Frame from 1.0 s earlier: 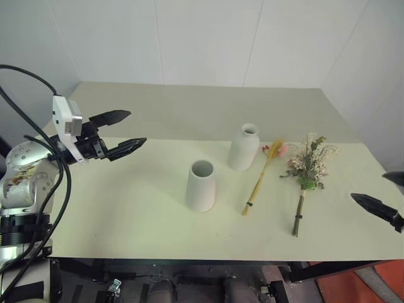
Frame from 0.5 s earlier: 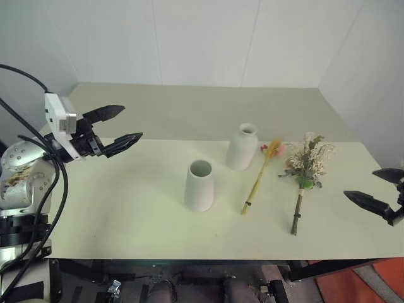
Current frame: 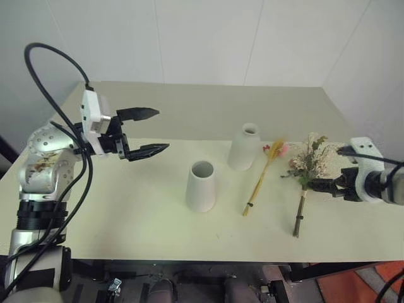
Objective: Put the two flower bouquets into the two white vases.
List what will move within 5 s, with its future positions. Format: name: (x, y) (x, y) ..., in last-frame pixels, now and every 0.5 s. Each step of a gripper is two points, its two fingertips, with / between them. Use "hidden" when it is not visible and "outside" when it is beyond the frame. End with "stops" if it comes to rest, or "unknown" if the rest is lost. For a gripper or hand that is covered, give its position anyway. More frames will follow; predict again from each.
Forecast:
white and green dried flower bouquet: (307, 173) (307, 173) (307, 173) (302, 158) (304, 74) (297, 33) (286, 48) (257, 79) (248, 88) stops
left gripper: (160, 112)/(170, 145) (169, 122)/(178, 154) (167, 123)/(177, 155) (165, 124)/(176, 155) (161, 121)/(173, 153) (158, 121)/(170, 152) (158, 121)/(170, 152) (158, 122)/(170, 152) (161, 122)/(173, 152) (163, 121)/(175, 151) (165, 123)/(177, 152)
right gripper: (306, 184)/(331, 165) (294, 184)/(314, 168) (294, 189)/(299, 184) (299, 175)/(303, 171) (290, 91)/(296, 89) (275, 50)/(282, 49) (262, 77)/(268, 77) (239, 104)/(261, 100) (237, 131)/(263, 120) (245, 159)/(266, 146) (248, 175)/(263, 163)

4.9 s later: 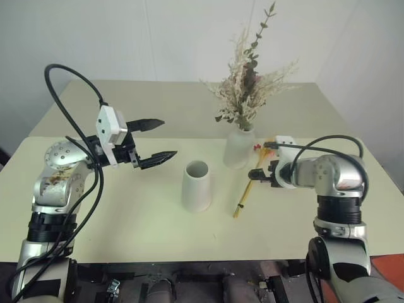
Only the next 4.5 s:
yellow wheat bouquet with pink flowers: (256, 172) (265, 171) (299, 149) (312, 88) (268, 66) (217, 76) (217, 81) (221, 140) (226, 139) (230, 138)
left gripper: (165, 122)/(177, 151) (164, 126)/(177, 154) (163, 126)/(176, 155) (163, 124)/(175, 153) (144, 136)/(155, 166) (105, 157)/(117, 190) (102, 158)/(114, 191) (105, 153)/(117, 186) (111, 151)/(122, 184) (116, 150)/(126, 182)
right gripper: (248, 175)/(266, 160) (256, 173)/(260, 169) (285, 151)/(289, 148) (306, 84)/(311, 82) (264, 63)/(268, 61) (210, 77)/(215, 75) (203, 109)/(208, 107) (195, 151)/(232, 137) (279, 169)/(309, 146) (346, 189)/(370, 160)

